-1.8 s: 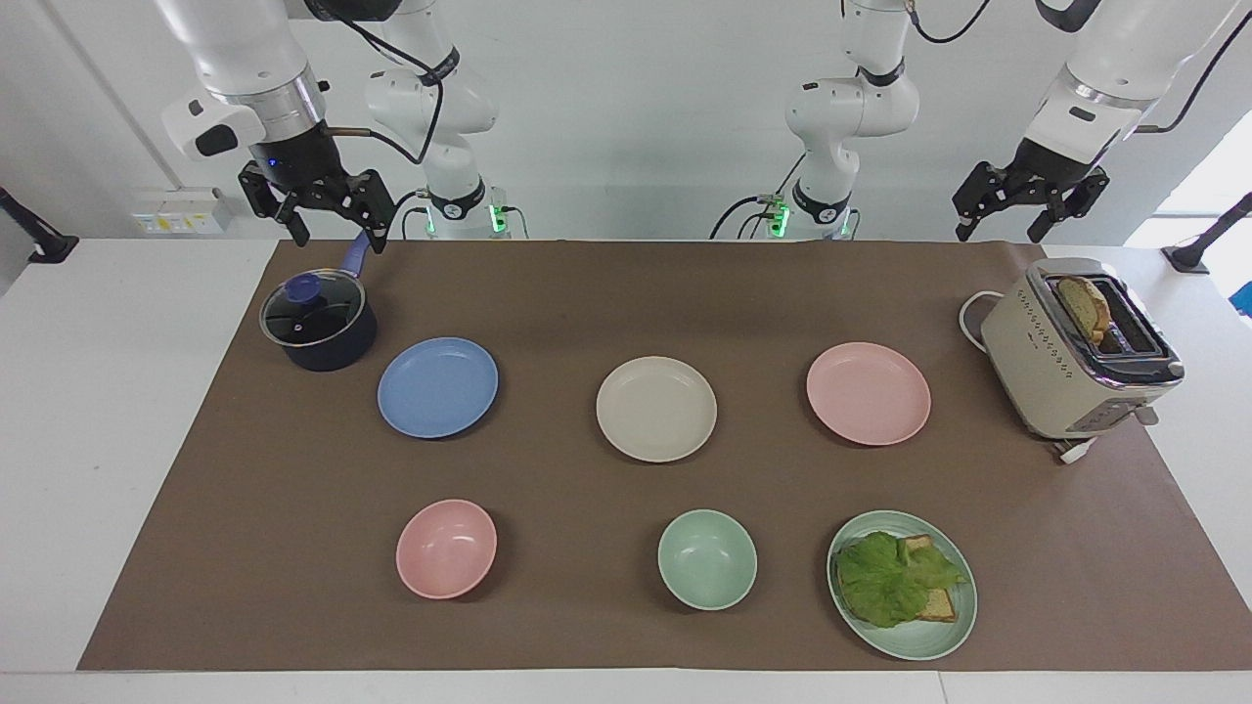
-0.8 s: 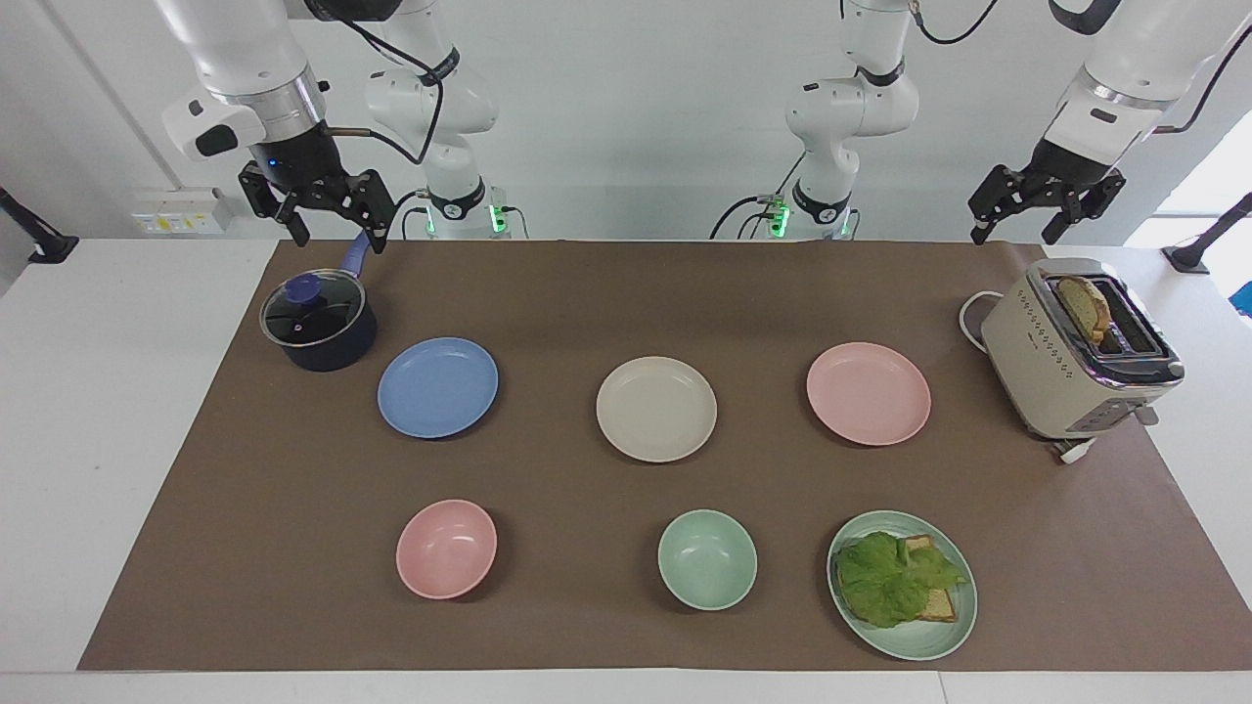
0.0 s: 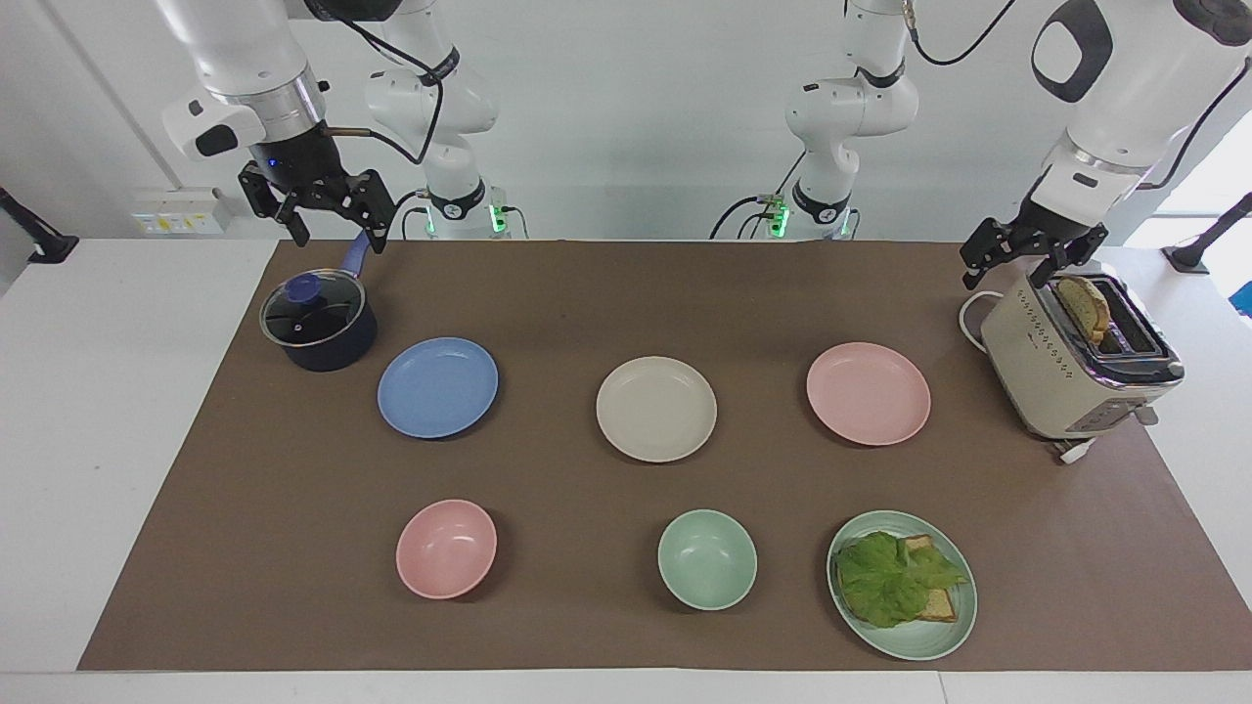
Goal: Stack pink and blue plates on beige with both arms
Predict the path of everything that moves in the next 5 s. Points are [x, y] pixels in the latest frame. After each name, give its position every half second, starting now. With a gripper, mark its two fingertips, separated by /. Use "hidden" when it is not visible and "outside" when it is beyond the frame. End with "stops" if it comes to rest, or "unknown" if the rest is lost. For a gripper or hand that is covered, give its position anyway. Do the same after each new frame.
pink plate: [869, 393] [869, 393] [869, 393] [869, 393] [869, 393] [869, 393] [876, 396] [879, 393] [833, 385] [712, 391] [660, 395]
robot's left gripper: [973, 281]/[1037, 279] [967, 314]/[1026, 311] [941, 351]/[995, 348] [916, 377]/[966, 373] [906, 383]/[951, 379] [916, 384]/[931, 383] [932, 390]/[934, 390] [944, 376]/[946, 375] [842, 363]/[844, 362] [730, 369]/[732, 369] [714, 376]/[716, 375]

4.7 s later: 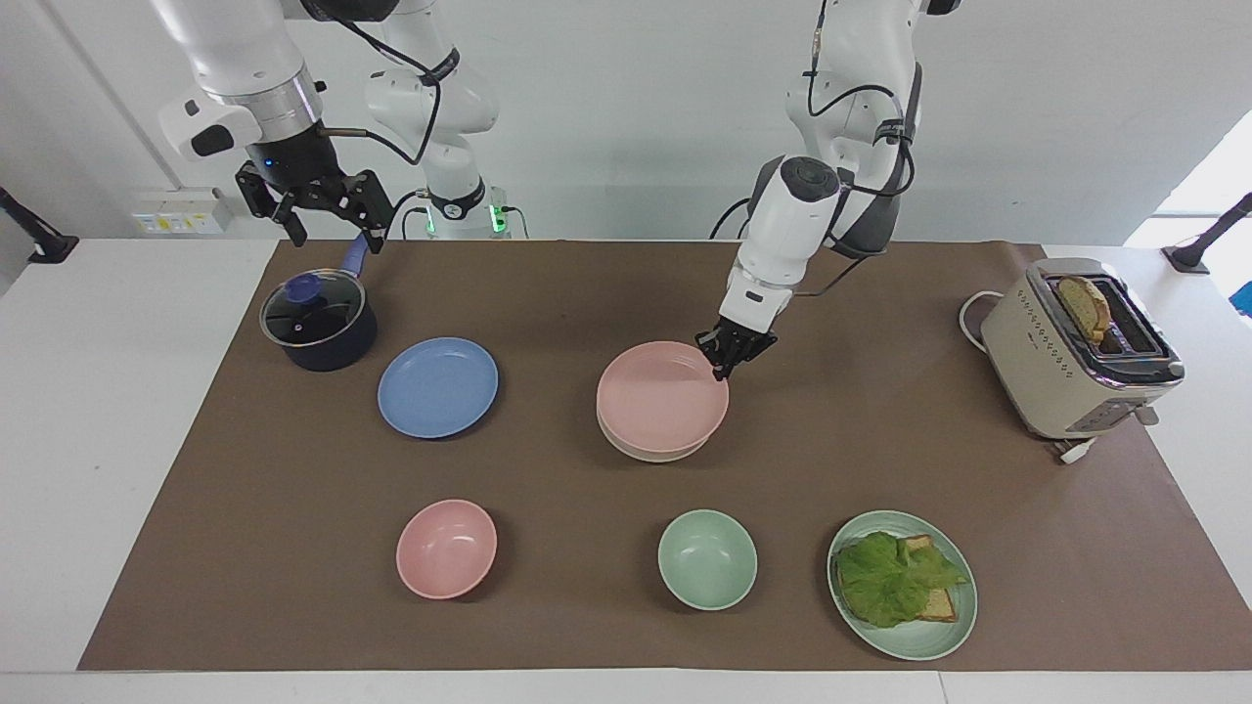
robot's left gripper: [719, 377]/[721, 376] [711, 376]/[713, 376] [703, 381]/[705, 380] [706, 387]/[713, 385] [705, 395]/[744, 388] [801, 383]/[852, 374] [894, 319]/[952, 317] [931, 267]/[994, 265] [947, 251]/[1011, 249] [949, 225]/[1015, 223] [950, 225]/[1015, 223]
robot's right gripper: [304, 240]/[375, 247] [299, 242]/[369, 250] [296, 246]/[366, 254] [295, 247]/[365, 255] [295, 247]/[365, 255] [290, 288]/[358, 295] [319, 368]/[379, 372] [342, 388]/[398, 387] [355, 396]/[403, 395] [365, 403]/[408, 401] [379, 405]/[392, 404]

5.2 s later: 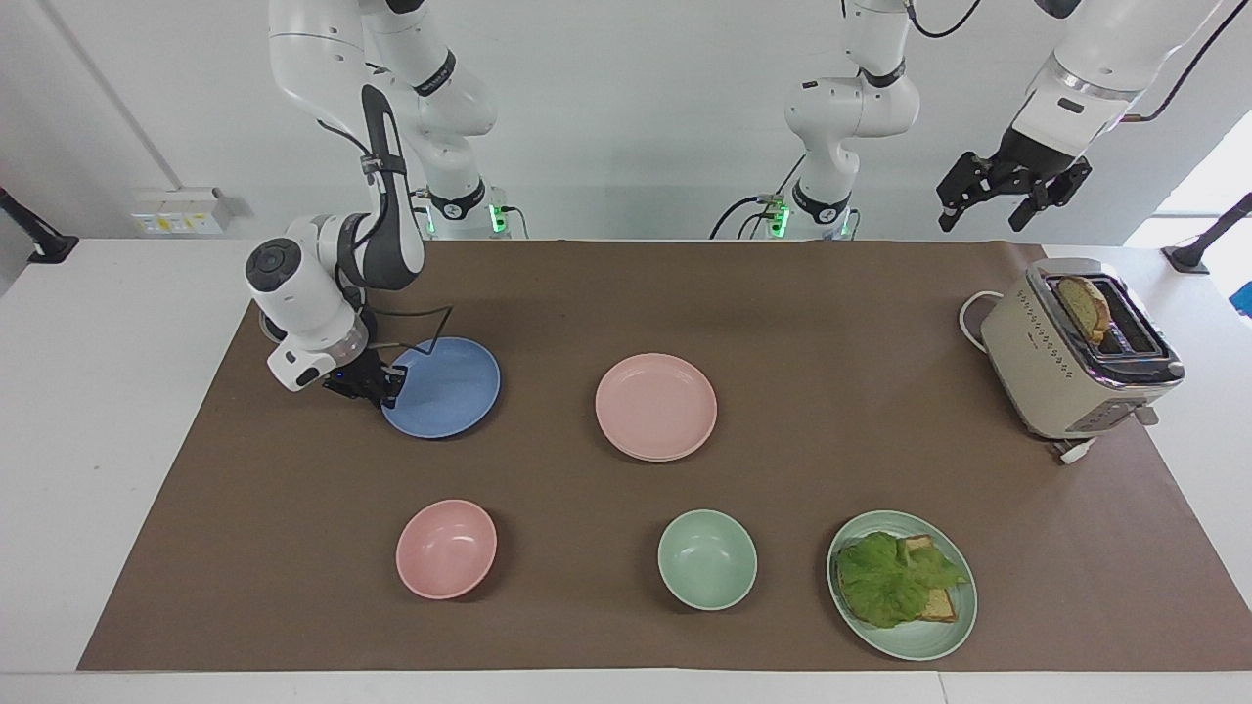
blue plate: [440, 387] [444, 398] [503, 384] [595, 370] [636, 380] [658, 401] stops
robot's right gripper: [383, 405]/[387, 405] [386, 394]/[388, 394] [440, 386]/[443, 385] [556, 370]/[558, 369] [599, 401]/[601, 401] [597, 406]/[600, 406] [595, 405]/[597, 404] [574, 405]/[613, 397] [433, 362]/[492, 362] [350, 277]/[415, 283] [320, 248]/[391, 257]

